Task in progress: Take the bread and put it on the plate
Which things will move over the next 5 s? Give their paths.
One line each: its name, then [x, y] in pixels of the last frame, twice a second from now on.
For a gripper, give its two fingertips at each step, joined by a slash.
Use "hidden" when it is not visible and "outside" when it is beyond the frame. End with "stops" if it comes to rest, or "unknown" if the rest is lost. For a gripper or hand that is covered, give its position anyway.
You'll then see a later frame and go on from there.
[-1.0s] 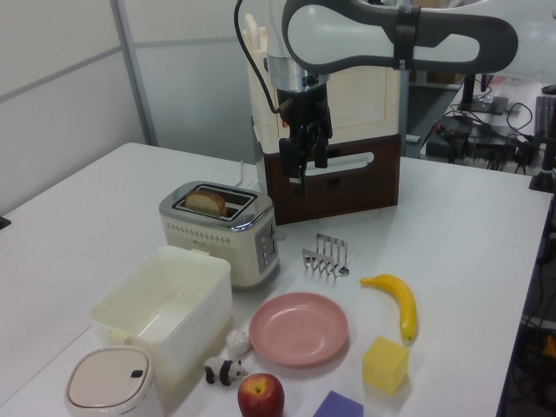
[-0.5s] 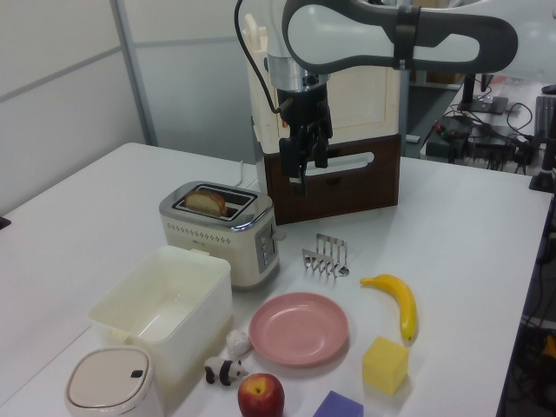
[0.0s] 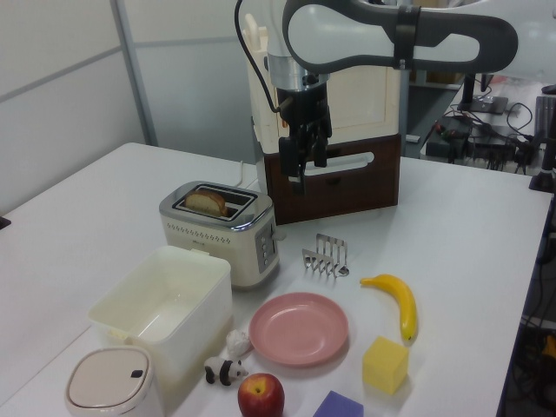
slice of bread: [208, 220] [208, 220] [208, 220] [208, 220] [208, 220] [208, 220] [207, 219] [207, 217] [203, 197] [197, 168] [213, 166]
gripper: [320, 167]/[300, 191] [296, 158]/[275, 182] [272, 165]/[248, 187] [254, 166]/[231, 187] [244, 185]/[221, 206] [231, 186]/[211, 205] [215, 199]/[213, 202] [214, 195]/[211, 197] [210, 174]/[207, 176] [207, 145]/[204, 147] [218, 141]/[215, 143]

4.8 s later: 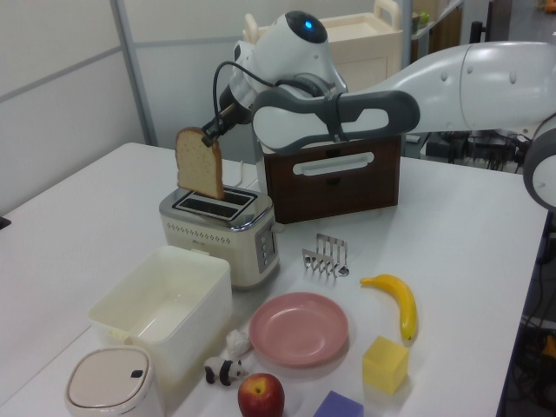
slice of bread: [200, 163] [234, 171] [274, 202] [298, 241] [306, 270] [304, 286] [301, 296] [297, 316] [296, 321] stops
gripper: [210, 140]/[207, 142] [238, 143]/[236, 145] [273, 171]/[272, 173] [290, 209]/[289, 212] [292, 242]/[291, 244] [293, 256]/[292, 259] [285, 266]/[284, 269] [289, 257]/[279, 278] [288, 245]/[275, 272] [292, 204]/[277, 230] [319, 178]/[299, 204]

